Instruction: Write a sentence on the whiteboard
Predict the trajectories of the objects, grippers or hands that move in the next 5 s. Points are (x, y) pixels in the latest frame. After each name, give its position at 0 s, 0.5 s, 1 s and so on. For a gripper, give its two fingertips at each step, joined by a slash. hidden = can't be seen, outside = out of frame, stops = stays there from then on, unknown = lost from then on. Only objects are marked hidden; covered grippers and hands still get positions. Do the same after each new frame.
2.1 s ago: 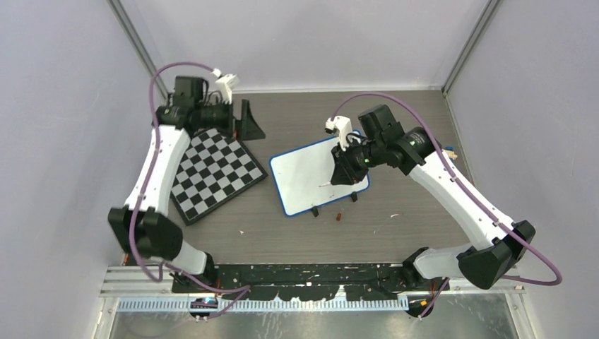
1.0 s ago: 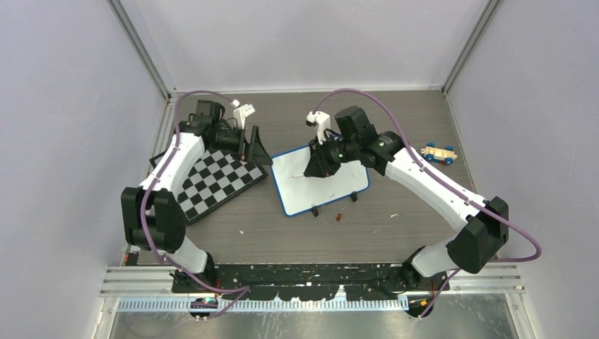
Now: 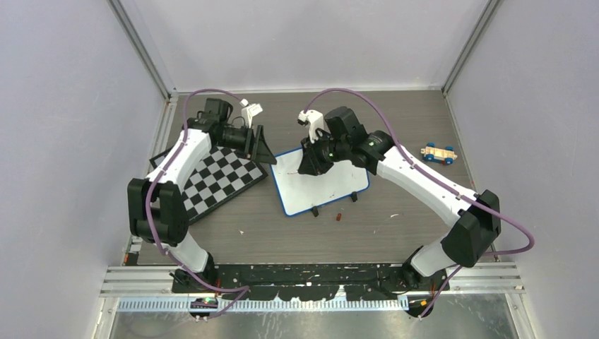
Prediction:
white marker with red tip: (297, 172) (292, 164) (290, 164) (290, 162) (290, 162) (289, 165) (288, 169) (292, 174) (295, 172) (295, 166) (296, 165)
robot's right gripper: (300, 171)/(302, 169) (296, 162)/(298, 161) (293, 163)/(295, 162) (293, 162)/(295, 160) (294, 160)/(296, 159) (292, 163)/(294, 162) (291, 167)/(294, 165) (295, 172)/(297, 171) (297, 171)/(299, 169) (298, 164)/(301, 162) (299, 163)/(301, 162)

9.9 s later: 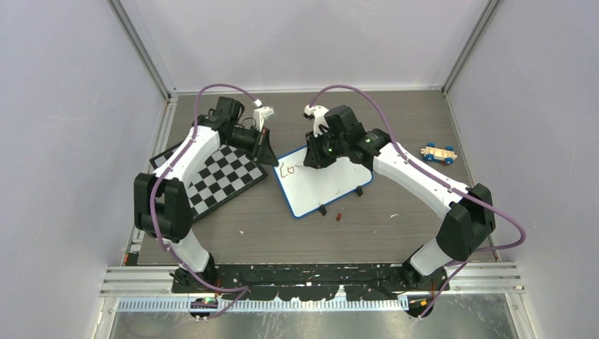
white marker with red tip: (302, 166) (303, 166) (306, 165) (307, 162) (308, 164) (310, 163) (309, 159) (312, 164) (313, 164) (314, 160) (318, 158)
robot's right gripper: (306, 163)/(308, 162) (307, 163)/(309, 162) (309, 166)/(311, 165) (311, 158)/(314, 157) (312, 163)/(314, 162) (314, 161)/(316, 159) (313, 157)/(315, 155) (316, 160)/(318, 159) (317, 163)/(319, 161) (319, 157)/(321, 156) (321, 156)/(323, 155)

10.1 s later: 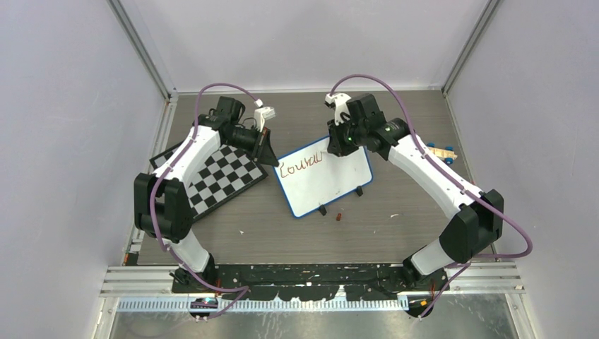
robot's right gripper: (330, 150)/(333, 148) (324, 153)/(326, 151) (329, 150)/(331, 148) (331, 155)/(334, 153) (329, 164)/(332, 163) (333, 153)/(336, 152) (333, 154)/(335, 153) (338, 145)/(340, 144) (332, 153)/(335, 151) (340, 157)/(342, 156) (338, 152)/(340, 150)

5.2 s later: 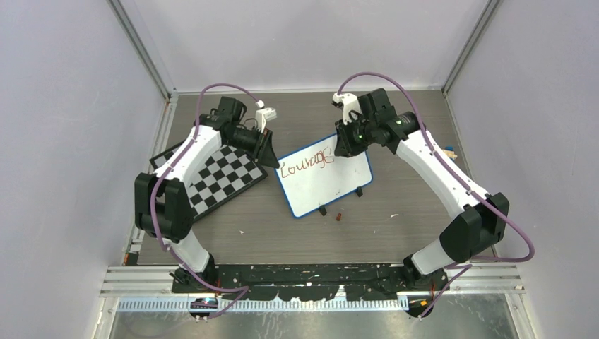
white marker with red tip: (334, 155) (344, 154) (350, 151) (347, 150) (344, 152) (343, 153) (345, 153) (347, 151) (348, 157) (348, 145) (348, 146)
robot's right gripper: (337, 153)/(339, 152) (354, 151)/(356, 150) (354, 147)/(356, 146) (350, 148)/(353, 147) (346, 150)/(348, 149) (347, 151)/(349, 150) (349, 153)/(351, 151) (349, 146)/(352, 145) (352, 156)/(354, 155) (352, 144)/(354, 143) (352, 145)/(355, 144)

